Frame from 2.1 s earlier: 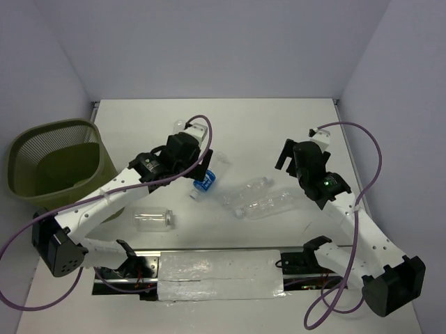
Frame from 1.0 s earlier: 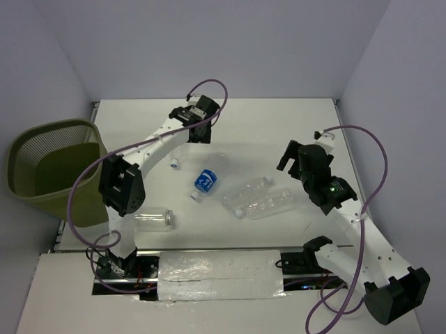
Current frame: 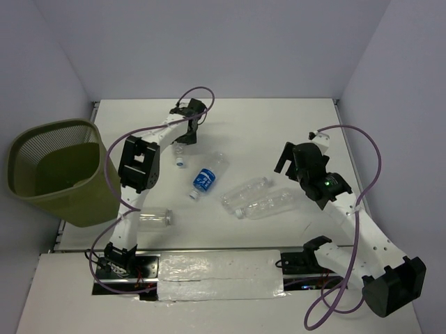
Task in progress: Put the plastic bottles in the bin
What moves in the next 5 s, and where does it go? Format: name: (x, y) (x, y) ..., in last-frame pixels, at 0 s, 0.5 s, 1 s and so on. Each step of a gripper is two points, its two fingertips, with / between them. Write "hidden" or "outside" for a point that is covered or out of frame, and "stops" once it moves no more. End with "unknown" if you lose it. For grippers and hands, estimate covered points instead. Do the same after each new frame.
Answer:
small clear bottle: (180, 142) (155, 111) (77, 128) (72, 152) hidden (77, 184) stops
clear jar with silver lid: (153, 219) (153, 219) (153, 219) (153, 219) (153, 219) (153, 219) (153, 219) (153, 219) (153, 218) (153, 216) (159, 178)
robot's left gripper: (170, 143)/(185, 143) (144, 82)/(165, 80) (54, 124)/(76, 111) (42, 150)/(67, 129) (102, 123)/(134, 115) (167, 192)/(193, 200) (155, 211)/(180, 217) (149, 213)/(174, 204) (146, 225)/(162, 206) (152, 229)/(164, 211) (177, 182)/(195, 171)
robot's right gripper: (281, 163)/(304, 171) (280, 162)/(303, 171) (277, 162)/(300, 171) (276, 163)/(299, 171) (272, 163)/(295, 172) (272, 164)/(295, 173) (271, 167)/(293, 176) (273, 170)/(295, 179) (273, 174)/(295, 183) (270, 176)/(293, 185) (270, 177)/(293, 185)

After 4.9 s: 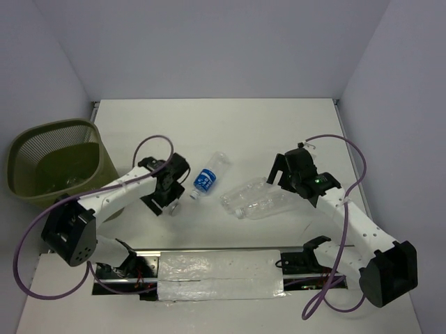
clear jar with silver lid: (163, 200) (149, 111) hidden hidden (70, 191) (70, 191) (70, 191) (70, 191) (70, 191) hidden hidden
blue-label bottle: (210, 175) (210, 175) (210, 175) (210, 175) (210, 175) (210, 175) (207, 174) (186, 134) (94, 108) (66, 142) (97, 177)
robot's left gripper: (161, 212)/(176, 197) (146, 116)/(169, 105) (45, 143)/(66, 121) (45, 162)/(68, 138) (131, 124)/(160, 119) (191, 164)/(214, 170) (194, 175)/(214, 181) (191, 148)/(208, 153) (70, 93)/(94, 80) (38, 147)/(62, 126) (108, 108)/(139, 100)

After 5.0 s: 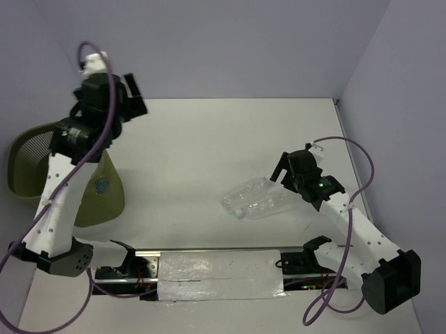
long clear bottle: (268, 204) (268, 204) (260, 204) (253, 202) (249, 201) (247, 199) (245, 186) (235, 174) (235, 175) (234, 177) (225, 172)
ribbed clear bottle: (246, 193) (246, 193) (242, 189) (242, 171) (242, 161) (244, 154) stops
robot's left gripper: (109, 108)/(139, 100) (202, 160)/(226, 169) (204, 164)/(227, 172) (203, 166)/(226, 174) (202, 166)/(226, 174) (200, 168)/(223, 175) (188, 149)/(212, 148) (214, 141)/(230, 134) (223, 156)/(240, 150) (226, 162)/(243, 158) (219, 160)/(234, 158)
robot's right gripper: (274, 175)/(297, 185) (284, 175)/(305, 188) (274, 201)/(286, 220) (265, 192)/(278, 211) (250, 189)/(268, 201) (237, 196)/(256, 201) (236, 185)/(250, 186) (226, 175)/(238, 172) (226, 178)/(239, 175) (225, 180)/(237, 177) (223, 178)/(241, 175)

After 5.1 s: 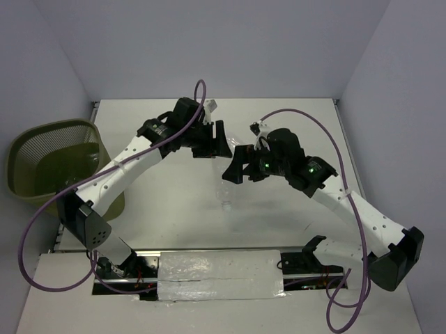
long clear bottle: (223, 171) (159, 144) (90, 121) (68, 121) (79, 146) (85, 168) hidden hidden hidden hidden hidden
ribbed clear bottle: (244, 153) (244, 153) (244, 153) (244, 153) (244, 153) (244, 153) (245, 152) (248, 145) (244, 139) (233, 144) (224, 153)
robot's left gripper: (216, 156)/(231, 155) (149, 85)/(172, 84) (27, 77)/(55, 64) (34, 101)/(57, 89) (58, 138)/(83, 125) (76, 107)/(107, 94) (143, 128)/(170, 122) (147, 133)/(173, 126) (149, 136)/(175, 129) (188, 139)/(206, 129) (198, 148)/(215, 138)
robot's right gripper: (223, 176)/(242, 172) (270, 141)/(296, 139) (262, 152)/(288, 154) (257, 154)/(282, 156) (253, 160)/(277, 161) (246, 157)/(271, 156) (245, 156)/(267, 152) (244, 161)/(263, 153) (245, 158)/(259, 153) (227, 165)/(242, 160) (221, 171)/(235, 167)

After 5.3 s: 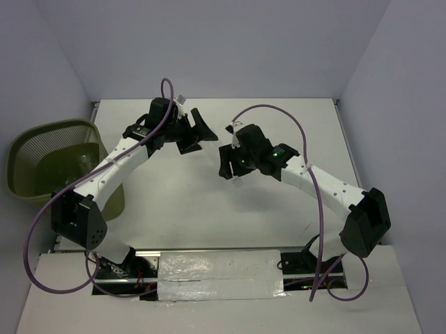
ribbed clear bottle: (220, 158) (216, 151) (164, 120) hidden (29, 139) (37, 148) (48, 154) (70, 168) (78, 172) stops
robot's left gripper: (202, 148)/(217, 138) (204, 146)/(216, 139) (166, 100)/(183, 95) (21, 104)/(44, 88) (10, 132)/(32, 117) (27, 143)/(47, 131) (39, 145)/(58, 133) (37, 144)/(69, 126) (95, 74)/(125, 64) (144, 65)/(166, 63) (179, 54)/(211, 57)
robot's right gripper: (220, 174)/(234, 169) (218, 176)/(236, 169) (240, 151)/(266, 143) (265, 138)/(295, 136) (260, 143)/(289, 140) (258, 145)/(286, 142) (257, 145)/(286, 143) (256, 146)/(284, 143) (258, 145)/(286, 143) (283, 145)/(311, 148) (280, 148)/(308, 151)

